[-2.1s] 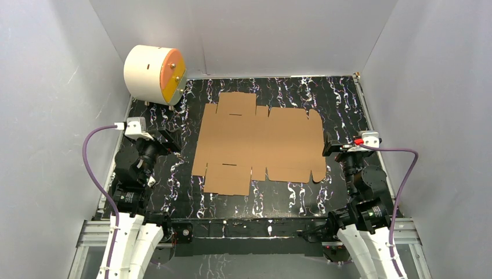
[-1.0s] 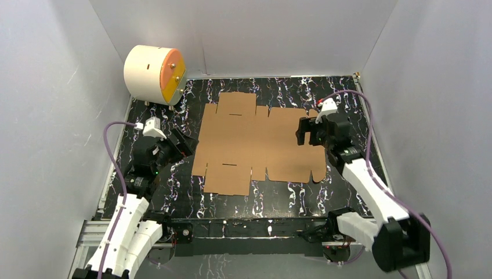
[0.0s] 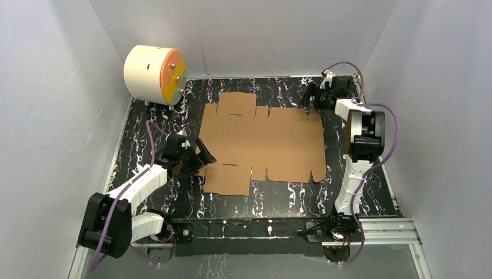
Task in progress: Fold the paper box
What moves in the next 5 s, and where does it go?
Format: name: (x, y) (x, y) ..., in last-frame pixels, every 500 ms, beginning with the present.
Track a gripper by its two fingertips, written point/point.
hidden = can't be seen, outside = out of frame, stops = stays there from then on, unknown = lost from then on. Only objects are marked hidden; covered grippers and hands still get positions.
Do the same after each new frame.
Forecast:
flat brown cardboard box blank: (258, 143) (257, 146) (252, 153) (248, 153) (246, 154) (245, 155) (247, 157) (251, 162) (260, 162) stops
robot's left gripper: (199, 170)/(215, 160) (195, 170)/(212, 158) (190, 160)/(207, 149) (192, 137)/(210, 129) (183, 141)/(203, 131) (174, 165)/(193, 153) (177, 166)/(196, 155) (192, 145)/(211, 138) (199, 131)/(218, 126) (207, 133)/(226, 128) (205, 136)/(223, 131)
robot's right gripper: (300, 102)/(315, 104) (300, 113)/(315, 116) (301, 132)/(317, 137) (298, 152)/(315, 156) (288, 144)/(305, 145) (273, 139)/(288, 137) (277, 153)/(292, 152) (279, 175)/(294, 176) (277, 142)/(293, 141) (275, 138)/(292, 138) (274, 152)/(290, 151)

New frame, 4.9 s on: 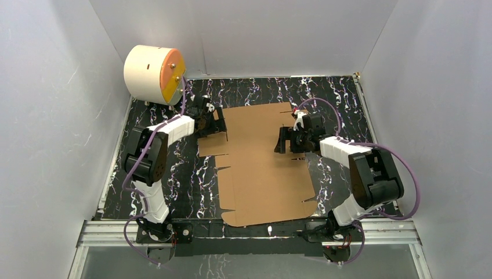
flat brown cardboard box blank: (260, 163) (254, 176) stops
robot's left gripper: (206, 136)/(224, 130) (200, 148)/(219, 142) (197, 132)/(216, 124) (201, 130)/(218, 123) (204, 124)/(221, 118) (207, 125)/(223, 118) (208, 125)/(224, 117) (211, 121)/(225, 112) (220, 119)/(234, 110) (221, 123)/(233, 116) (223, 121)/(229, 120)
robot's right gripper: (275, 150)/(291, 149) (270, 168)/(287, 166) (268, 141)/(286, 138) (260, 130)/(275, 127) (256, 130)/(270, 127) (255, 132)/(269, 128) stops

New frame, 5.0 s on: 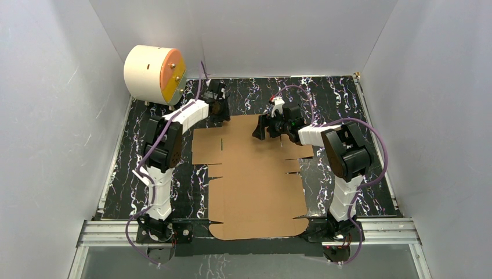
robot's left gripper: (223, 121)/(228, 120) (223, 119)/(224, 119) (221, 118)/(227, 120) (200, 118)/(217, 118) (182, 150)/(198, 142) (185, 155)/(201, 146) (191, 155)/(204, 147) (194, 152)/(203, 146) (197, 149)/(200, 147) (197, 150)/(198, 149) (202, 147)/(203, 147)
robot's right gripper: (253, 134)/(266, 130) (253, 134)/(266, 129) (252, 134)/(266, 129) (254, 141)/(268, 136) (256, 148)/(269, 143) stops

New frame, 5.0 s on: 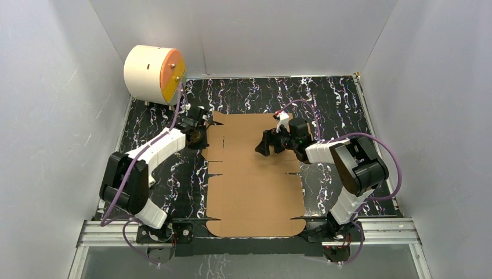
robot's left gripper: (202, 147)/(203, 147) (204, 151)/(206, 151) (206, 148)/(206, 148) (213, 144)/(214, 145) (223, 144)/(226, 145) (227, 144)/(229, 145) (221, 145)/(226, 147) (199, 146)/(216, 145) (196, 165)/(213, 159) (203, 169)/(219, 162) (208, 168)/(221, 162)

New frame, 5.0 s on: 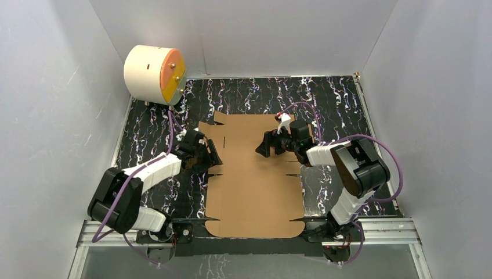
robot's left gripper: (209, 169)/(221, 163) (210, 166)/(220, 162) (218, 160)/(224, 157) (221, 161)/(225, 160) (228, 160)/(229, 160) (230, 160)/(231, 160) (219, 151)/(225, 150) (215, 129)/(233, 126) (230, 125)/(247, 123) (233, 127)/(249, 127) (233, 128)/(249, 127)
robot's right gripper: (256, 149)/(269, 144) (256, 149)/(269, 143) (256, 149)/(269, 143) (256, 149)/(269, 143) (256, 149)/(269, 143) (256, 149)/(269, 143) (255, 143)/(270, 139) (271, 120)/(289, 117) (290, 116)/(306, 119) (286, 116)/(300, 120) (287, 116)/(296, 120)

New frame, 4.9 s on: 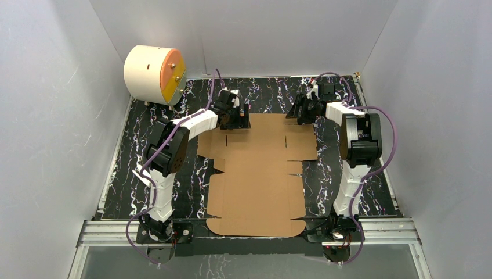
robot's right gripper: (286, 116)/(297, 120) (284, 117)/(294, 120) (288, 113)/(300, 115) (285, 119)/(298, 120) (279, 117)/(290, 119) (286, 114)/(302, 115) (284, 117)/(300, 118) (282, 118)/(296, 118) (278, 112)/(290, 113) (272, 112)/(281, 113) (269, 115)/(275, 115)

